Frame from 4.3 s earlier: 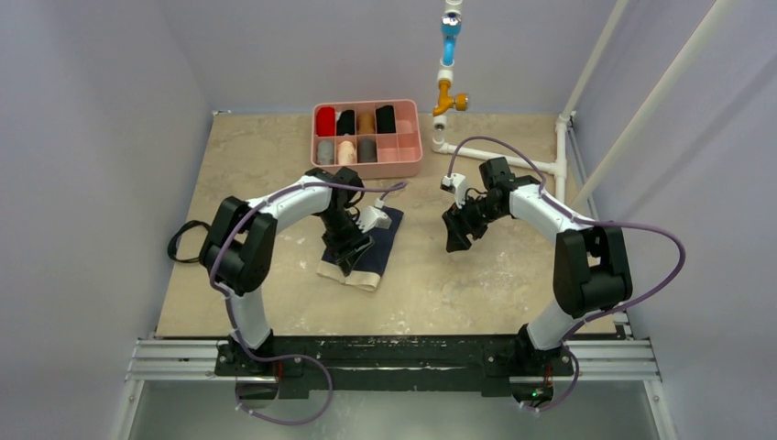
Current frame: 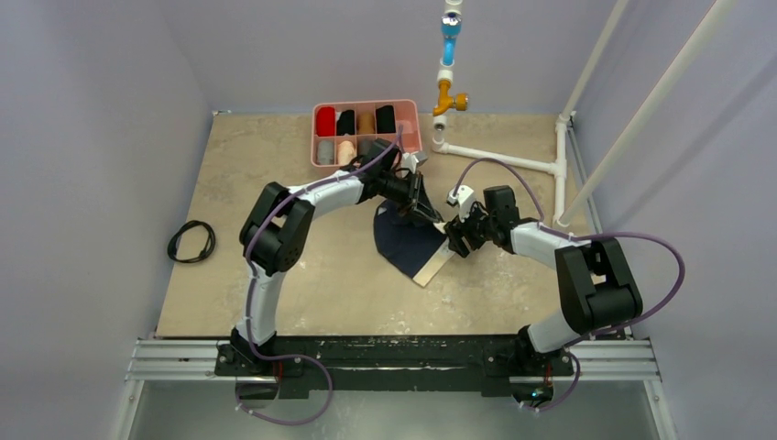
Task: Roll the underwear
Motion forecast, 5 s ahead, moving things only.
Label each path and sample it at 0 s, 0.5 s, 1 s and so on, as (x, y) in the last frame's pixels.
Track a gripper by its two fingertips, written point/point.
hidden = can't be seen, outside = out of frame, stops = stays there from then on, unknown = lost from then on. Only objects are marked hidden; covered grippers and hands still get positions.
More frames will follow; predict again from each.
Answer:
navy underwear with cream waistband: (410, 243) (411, 246) (411, 249) (411, 252) (411, 254) (411, 257) (412, 260) (412, 263) (412, 266) stops
robot's left gripper: (439, 221)/(440, 220) (428, 233)/(429, 233) (425, 243)/(426, 243) (421, 253)/(422, 253) (418, 268)/(419, 268) (415, 277)/(416, 277) (420, 283)/(421, 283) (417, 286)/(418, 287) (412, 285)/(413, 286) (408, 286)/(409, 287) (398, 290)/(400, 291)
robot's right gripper: (449, 245)/(464, 230) (451, 244)/(466, 228) (452, 245)/(466, 228) (453, 253)/(467, 235) (453, 262)/(465, 240) (455, 273)/(465, 247) (456, 280)/(464, 251) (458, 281)/(466, 250) (446, 273)/(454, 242) (439, 282)/(445, 252) (432, 287)/(437, 256)

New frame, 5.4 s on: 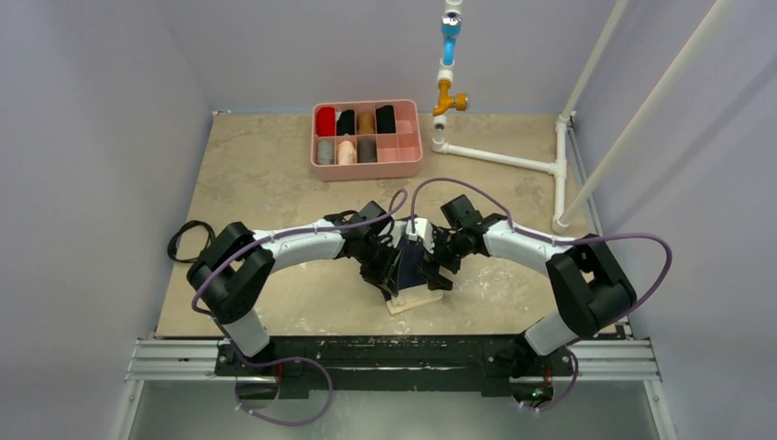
robot's left gripper: (392, 291)/(398, 293) (392, 292)/(400, 294) (400, 294)/(401, 294) (396, 296)/(397, 296) (396, 296)/(397, 297) (396, 296)/(397, 297) (394, 293)/(397, 294) (387, 285)/(403, 288) (397, 277)/(401, 277) (392, 280)/(393, 281) (384, 285)/(390, 287)

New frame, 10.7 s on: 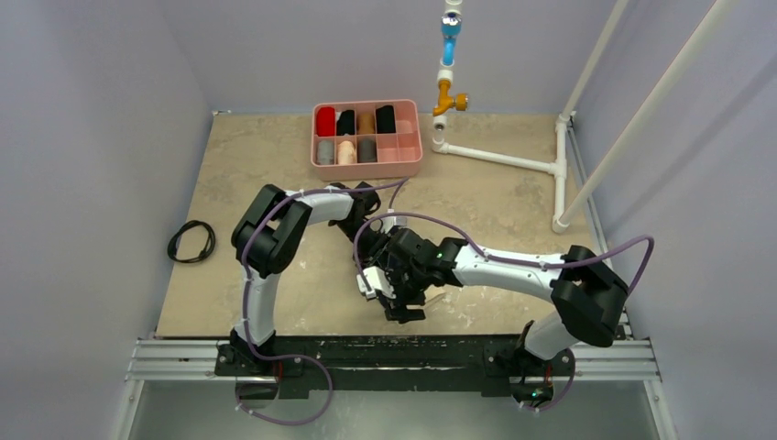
robot's left gripper: (382, 283)/(387, 283) (382, 283)/(387, 283) (383, 283)/(387, 283) (384, 283)/(388, 283) (384, 282)/(389, 282) (384, 282)/(388, 282) (381, 277)/(390, 279) (383, 262)/(391, 264) (402, 237)/(410, 235) stops
robot's right gripper: (399, 321)/(391, 295) (402, 323)/(397, 305) (402, 321)/(397, 307) (399, 317)/(397, 309) (397, 328)/(393, 314) (402, 333)/(395, 311) (401, 317)/(394, 289) (416, 275)/(419, 248) (421, 290)/(422, 264) (426, 306)/(425, 282) (425, 306)/(422, 282)

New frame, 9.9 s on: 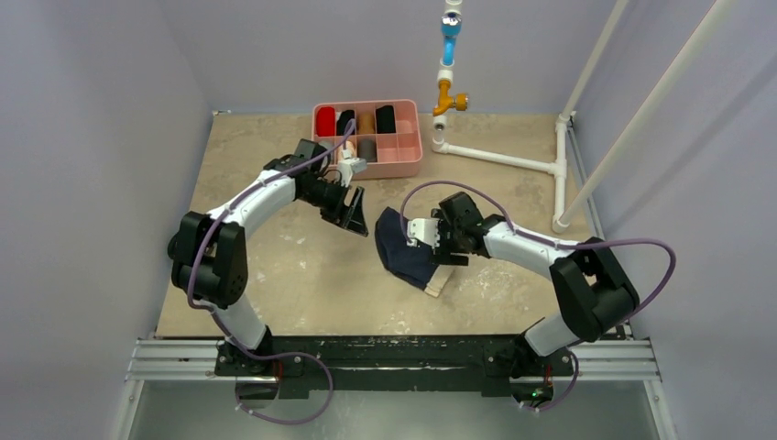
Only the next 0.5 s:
robot's right gripper: (453, 255)/(455, 225) (460, 242)/(459, 210)

